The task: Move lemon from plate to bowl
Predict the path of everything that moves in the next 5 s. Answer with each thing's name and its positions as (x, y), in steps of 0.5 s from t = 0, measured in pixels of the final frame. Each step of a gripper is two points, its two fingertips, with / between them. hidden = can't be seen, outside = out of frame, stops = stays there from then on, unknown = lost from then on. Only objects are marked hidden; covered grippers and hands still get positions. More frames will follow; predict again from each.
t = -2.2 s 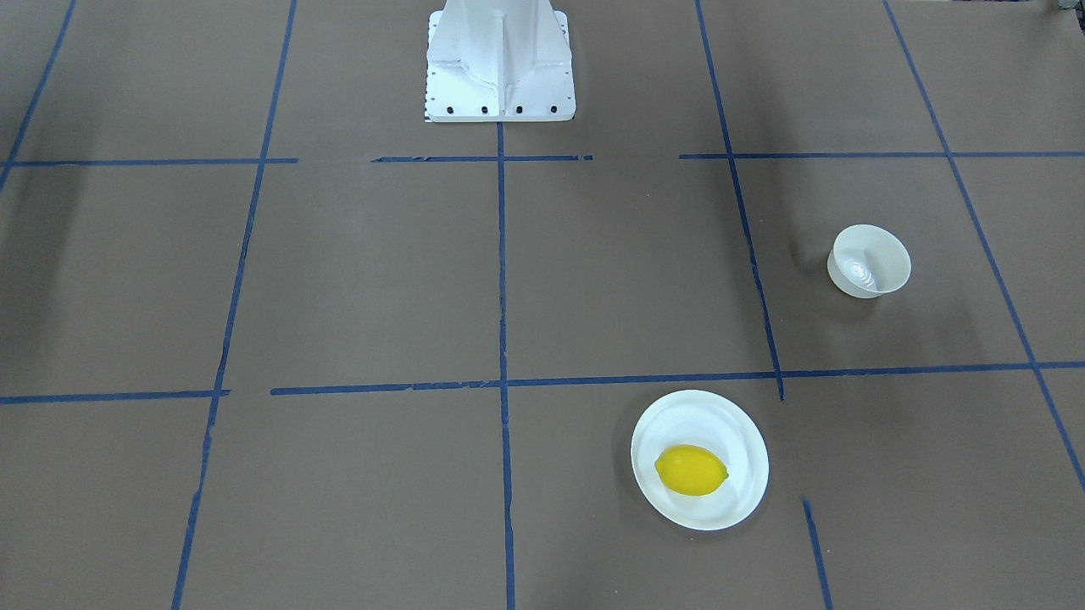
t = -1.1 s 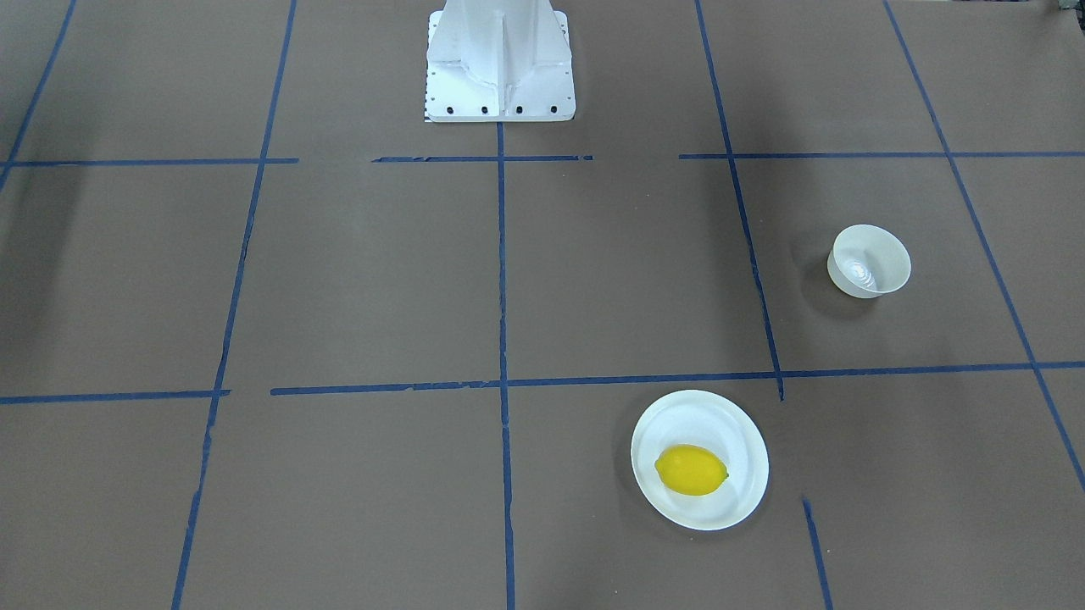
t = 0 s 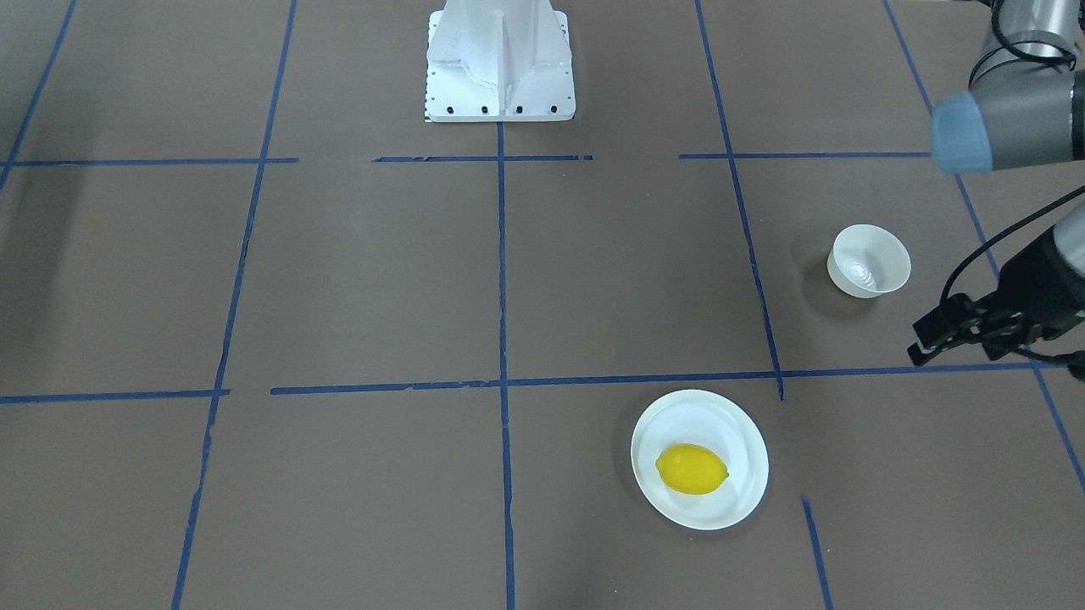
yellow lemon: (692, 469) (692, 469) (692, 469) (692, 469) (692, 469) (692, 469) (692, 469) (692, 469) (702, 464) (730, 448) (774, 412)
black robot gripper: (963, 351)/(983, 319) (884, 414)/(909, 375) (814, 455)/(837, 414) (746, 493)/(766, 452) (733, 495)/(753, 454) (721, 497)/(740, 456) (708, 497)/(727, 456) (695, 493)/(711, 452) (696, 484)/(713, 443) (723, 467)/(742, 428) (766, 429)/(788, 391)

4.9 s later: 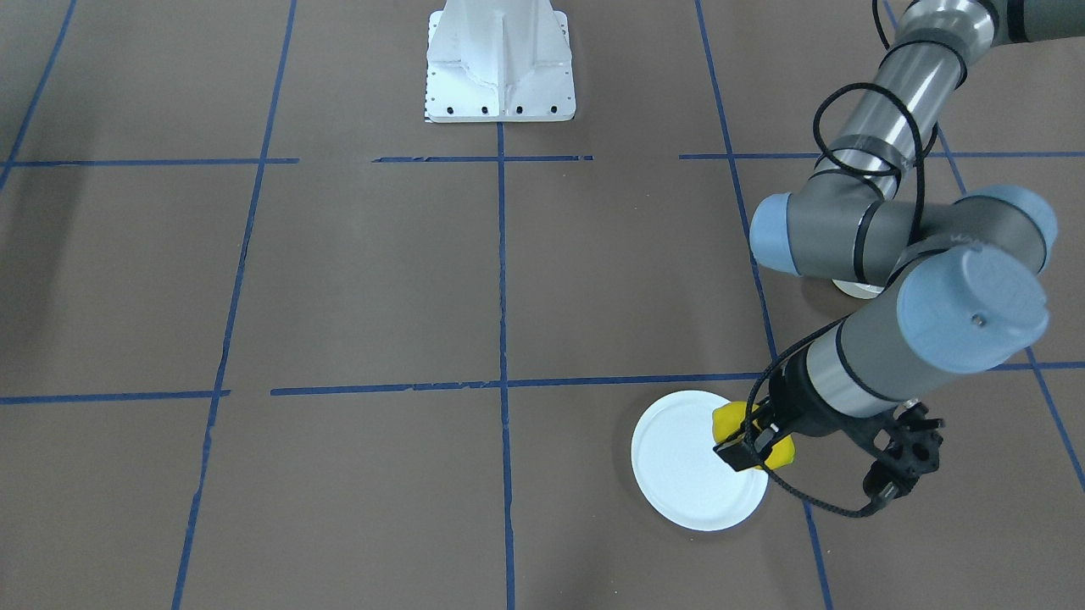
yellow lemon: (753, 435) (871, 305) (942, 229) (930, 247) (915, 257) (894, 256) (874, 255) (863, 254) stops
black robot gripper: (744, 454)/(766, 415) (862, 316)/(885, 283) (933, 235)/(957, 206) (922, 253)/(944, 226) (914, 259)/(936, 234) (910, 251)/(933, 227) (906, 243)/(931, 219) (904, 239)/(929, 215) outside outside outside

